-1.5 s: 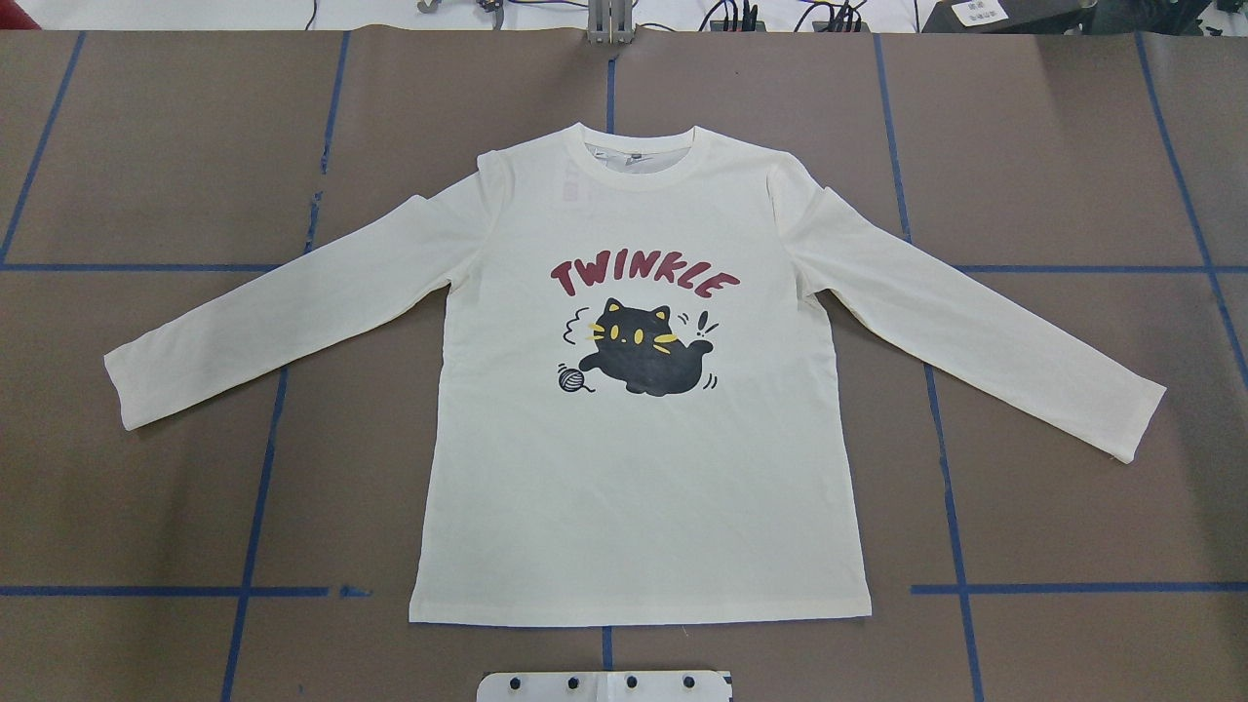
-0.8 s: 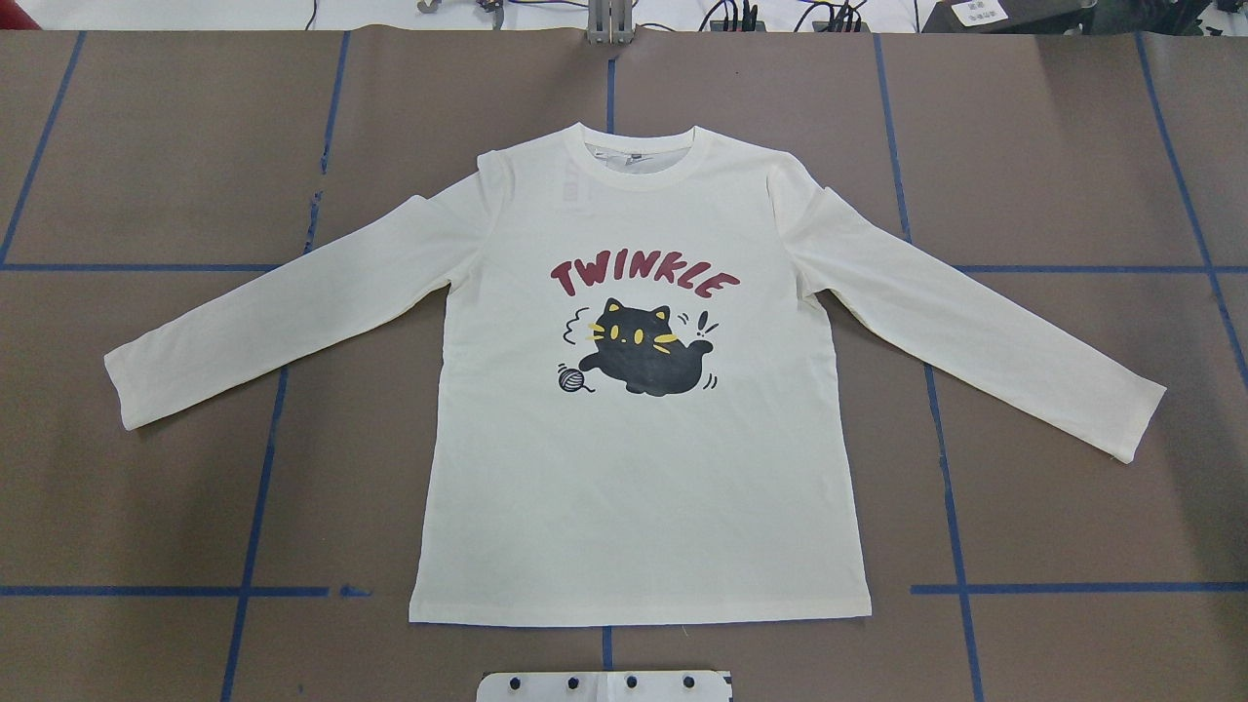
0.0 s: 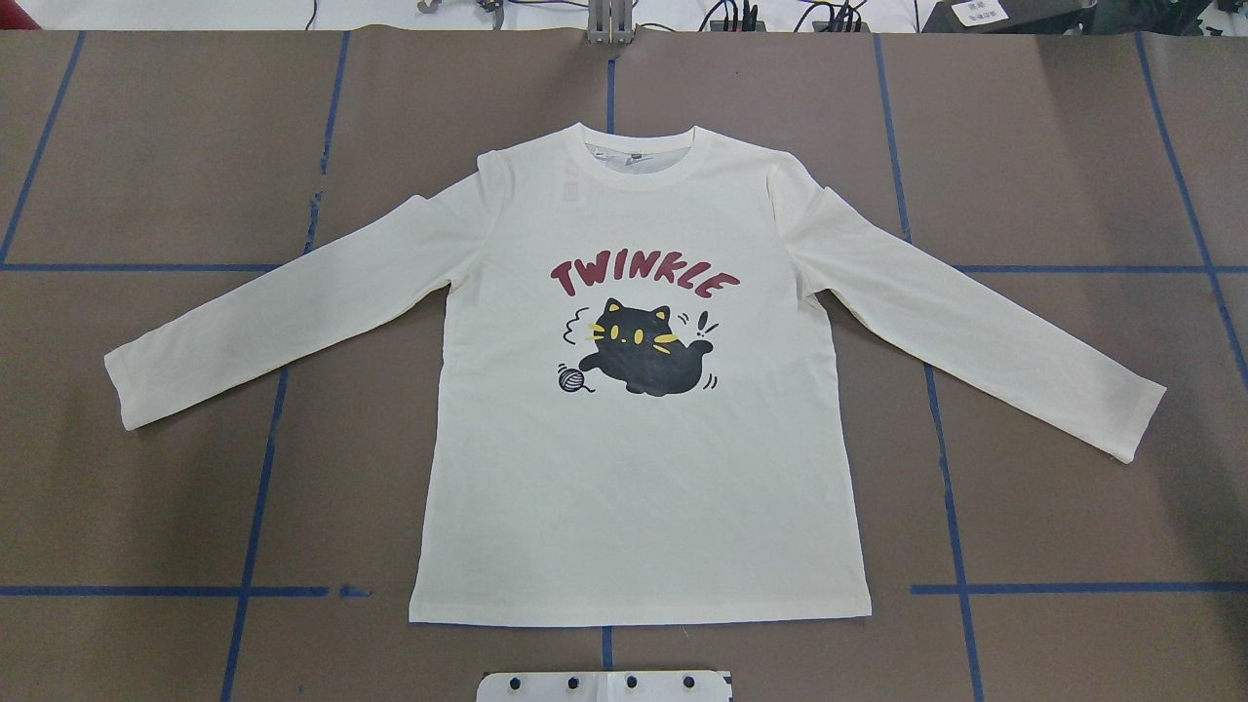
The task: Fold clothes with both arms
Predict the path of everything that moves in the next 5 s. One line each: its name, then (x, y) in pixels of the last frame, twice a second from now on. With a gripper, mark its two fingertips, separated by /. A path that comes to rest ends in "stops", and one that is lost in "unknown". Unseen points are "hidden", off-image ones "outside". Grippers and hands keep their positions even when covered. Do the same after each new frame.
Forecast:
robot's right gripper: outside (1180, 378)/outside (1116, 404)/(1183, 399) (1094, 414)/(1160, 411) (1102, 422)/(1168, 421) (1104, 424)/(1170, 423) (1108, 423)/(1172, 422) (1113, 425)/(1161, 425) (1119, 417)/(1147, 417) (1134, 399)/(1135, 399) (1065, 337)/(1066, 337)

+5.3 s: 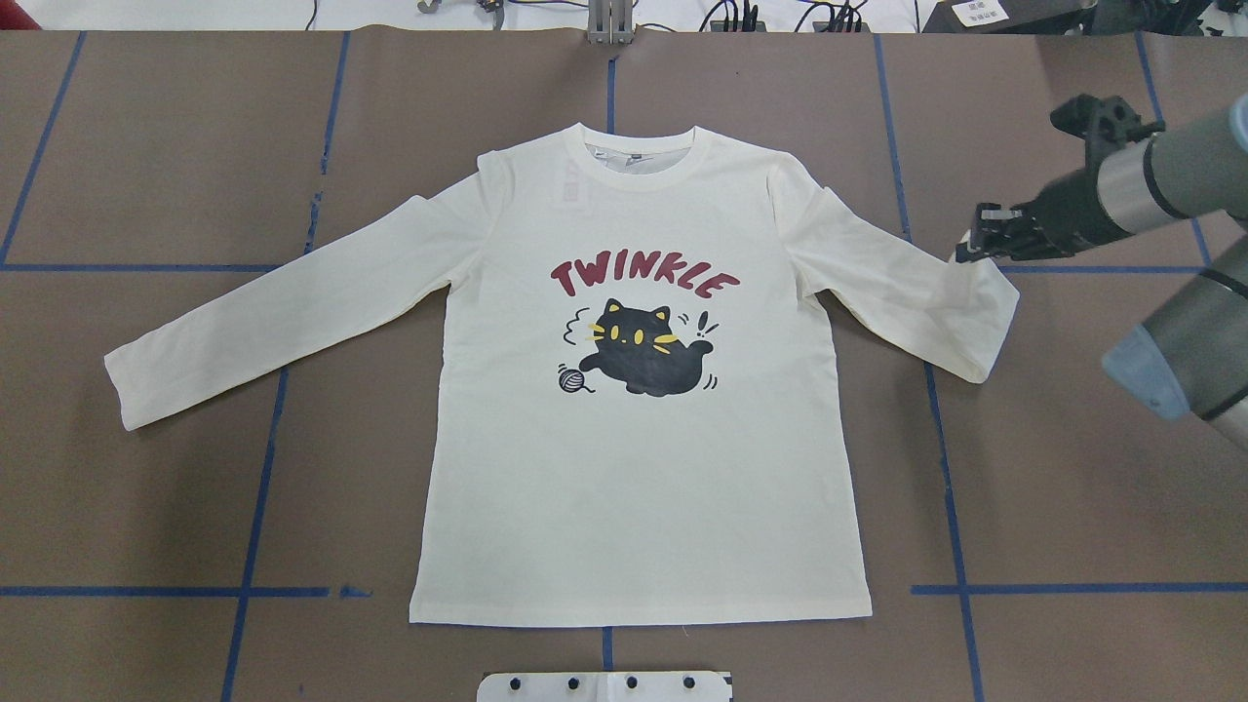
white long-sleeved cat shirt: (620, 374) (605, 373) (594, 375) stops
robot's left gripper: outside outside outside outside outside outside outside outside outside/(0, 236) (21, 331)/(93, 305) (80, 386)/(149, 359)
robot's right gripper: (959, 256)/(960, 256) (791, 124)/(792, 125) (584, 71)/(586, 72) (514, 145)/(516, 145) (483, 161)/(485, 162) (475, 167)/(476, 168) (411, 209)/(438, 214) (379, 214)/(455, 227) (502, 179)/(584, 195) (768, 206)/(851, 202) (938, 227)/(1019, 217)

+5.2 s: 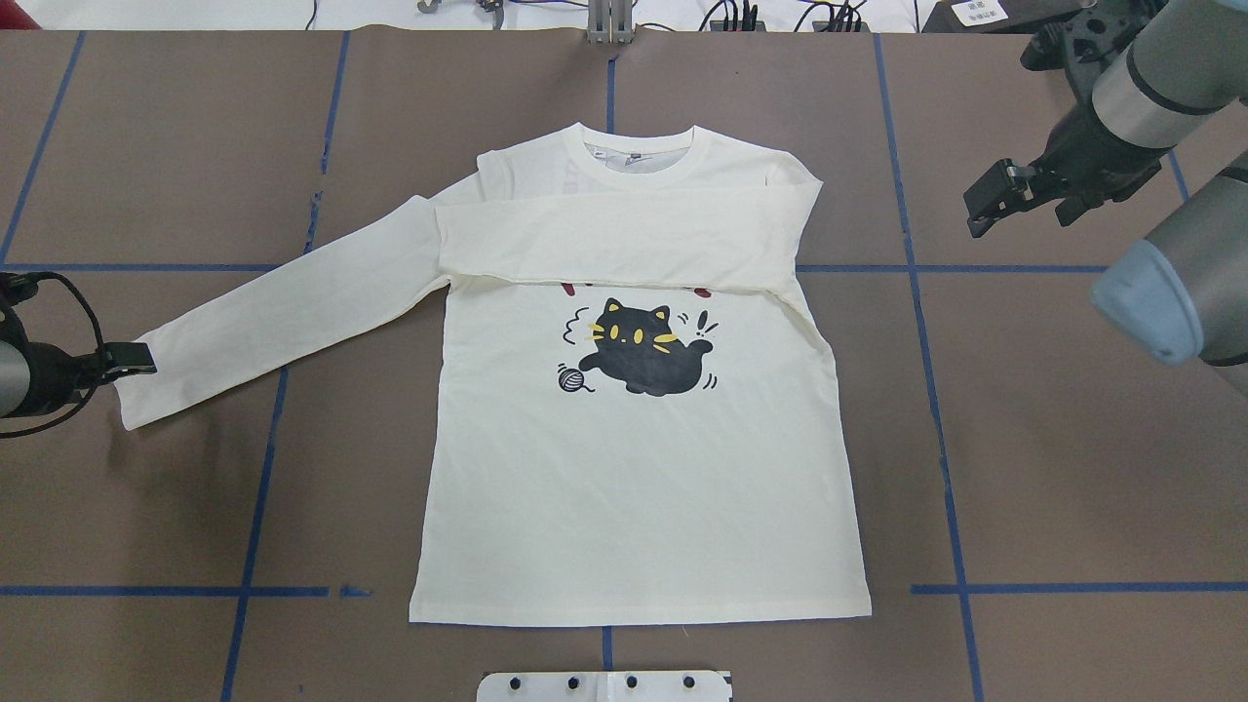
white long-sleeved cat shirt: (593, 380) (593, 380) (593, 380) (593, 380) (593, 380) (593, 380) (593, 380) (595, 380) (600, 380) (617, 380) (630, 381)
robot's left gripper: (79, 391)/(149, 365) (80, 394)/(149, 370) (86, 393)/(148, 372) (101, 389)/(146, 374) (112, 386)/(141, 376) (118, 387)/(141, 379) (133, 383)/(138, 381) (150, 375)/(152, 375) (196, 344)/(198, 343) (337, 210)/(339, 210) (537, 80)/(539, 79)
robot's right gripper: (970, 230)/(1051, 219) (990, 234)/(1070, 222) (990, 233)/(1071, 222) (990, 234)/(1071, 222) (991, 233)/(1073, 222) (992, 233)/(1073, 222) (992, 233)/(1073, 222) (1005, 228)/(1087, 219) (1071, 237)/(1156, 231) (1166, 271)/outside (1194, 286)/outside

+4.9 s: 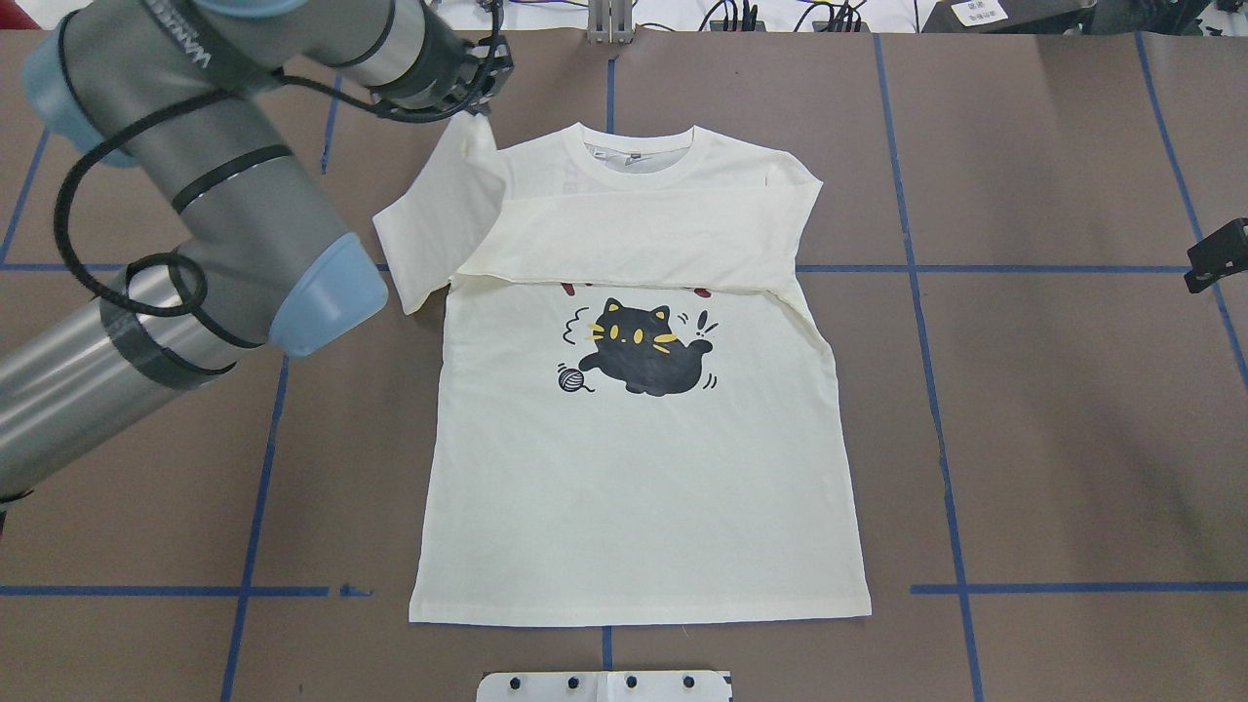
robot's left gripper: (492, 102)/(494, 102) (699, 82)/(701, 80) (739, 160)/(741, 158) (817, 235)/(853, 217) (770, 257)/(846, 230) (616, 304)/(692, 296) (424, 348)/(501, 360) (378, 360)/(458, 374) stops
robot's right gripper: (1194, 285)/outside (1195, 288)/outside (1192, 286)/outside (1181, 277)/outside (1157, 261)/(1241, 258) (1043, 284)/(1121, 292) (878, 419)/(952, 434) (821, 538)/(894, 552) (819, 563)/(893, 576) (826, 574)/(870, 581) (845, 581)/(848, 582)

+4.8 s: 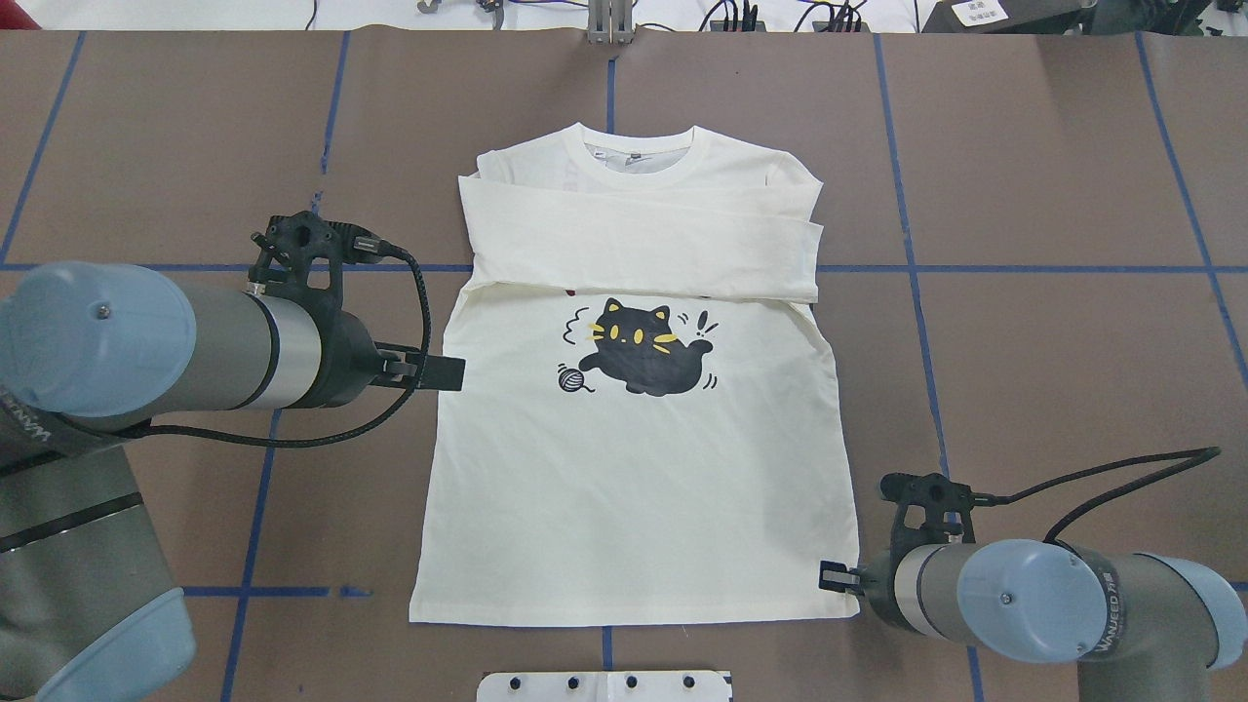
robot's left gripper: (377, 357)/(457, 371) (370, 375)/(450, 382) (384, 507)/(462, 489) (394, 574)/(471, 553) (388, 583)/(461, 563) (393, 587)/(451, 572) (396, 604)/(449, 591) (400, 606)/(446, 596) (413, 604)/(443, 597) (417, 602)/(437, 597) (422, 598)/(424, 598)
robot's right gripper: (840, 579)/(854, 581) (843, 578)/(845, 578) (831, 573)/(833, 573) (822, 572)/(824, 572) (821, 570)/(822, 570) (821, 569)/(823, 569) stops

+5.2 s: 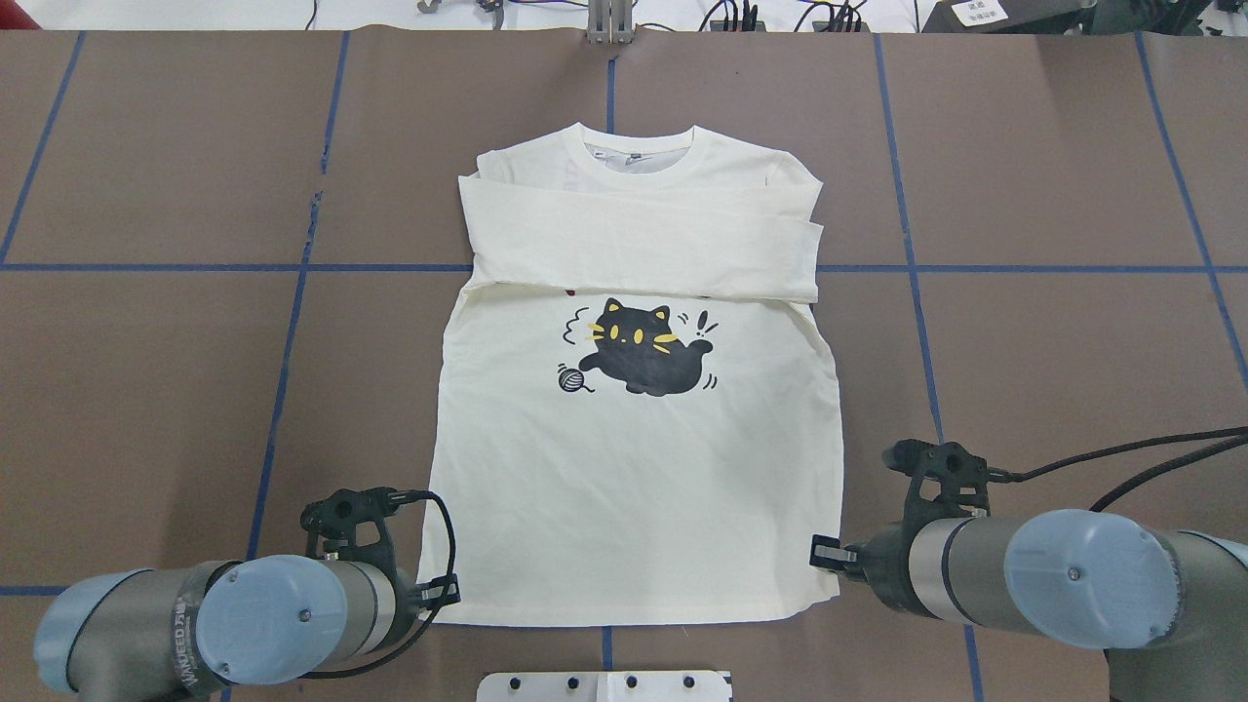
white long-sleeved cat shirt: (636, 388) (625, 406) (628, 455) (629, 474) (630, 493) (630, 433) (633, 406) (627, 394) (625, 385) stops
robot's left gripper: (421, 598)/(422, 598) (384, 607)/(386, 606) (395, 694)/(397, 694) outside outside (353, 569)/(356, 568) (362, 468)/(364, 468) (371, 336)/(373, 335) (394, 302)/(395, 301) (403, 297)/(404, 297) (417, 291)/(420, 291)
robot's right gripper: (826, 560)/(827, 561) (829, 562)/(831, 563) (874, 631)/(876, 632) outside (888, 612)/(890, 613) (876, 471)/(878, 471) (874, 370)/(876, 371) (838, 309)/(840, 309) (823, 261)/(825, 261) (814, 247)/(816, 247) (807, 253)/(812, 255)

